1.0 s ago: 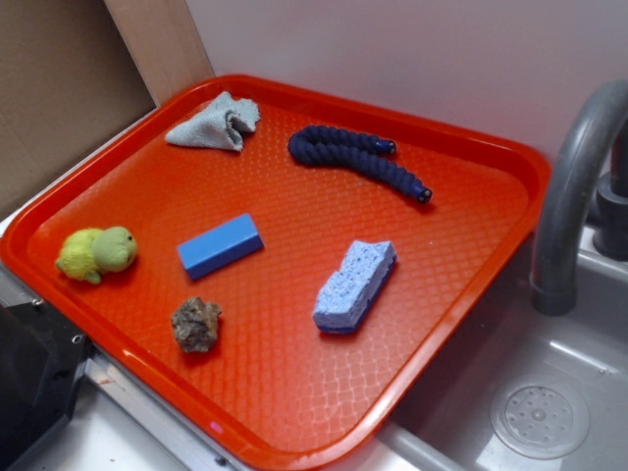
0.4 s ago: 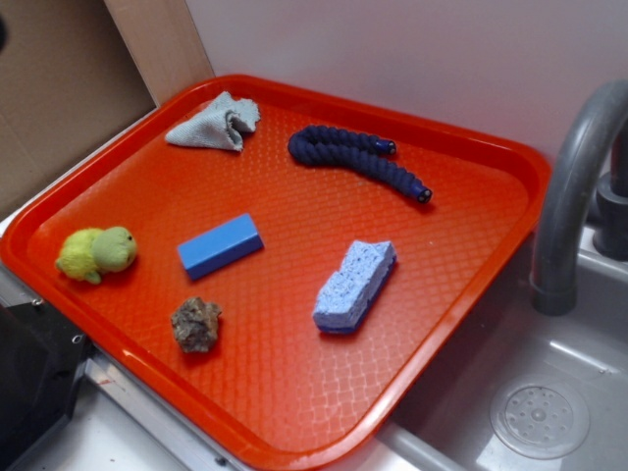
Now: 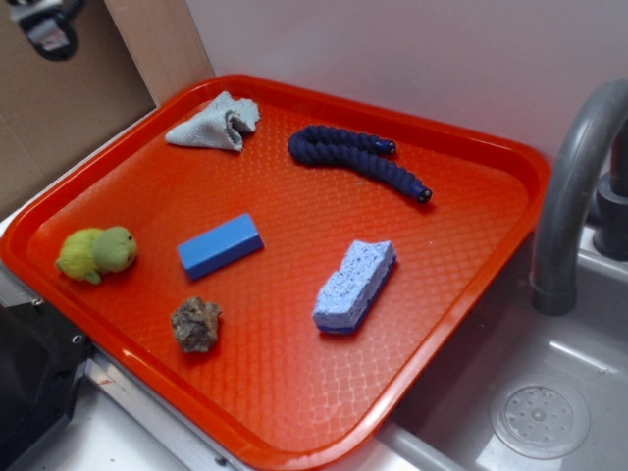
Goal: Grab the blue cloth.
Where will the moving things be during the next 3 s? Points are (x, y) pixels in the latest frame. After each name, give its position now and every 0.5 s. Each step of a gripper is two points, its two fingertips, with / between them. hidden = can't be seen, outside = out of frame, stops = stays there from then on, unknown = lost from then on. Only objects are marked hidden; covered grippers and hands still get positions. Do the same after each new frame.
light blue cloth: (216, 125) (216, 125) (215, 125) (213, 126) (212, 126) (206, 124) (197, 120)
robot's right gripper: outside/(72, 35) (152, 33)/(147, 81) (201, 89)/(193, 133) (203, 119)/(198, 160) (201, 119)/(203, 148) (200, 126)/(205, 141) (195, 120)/(206, 128)

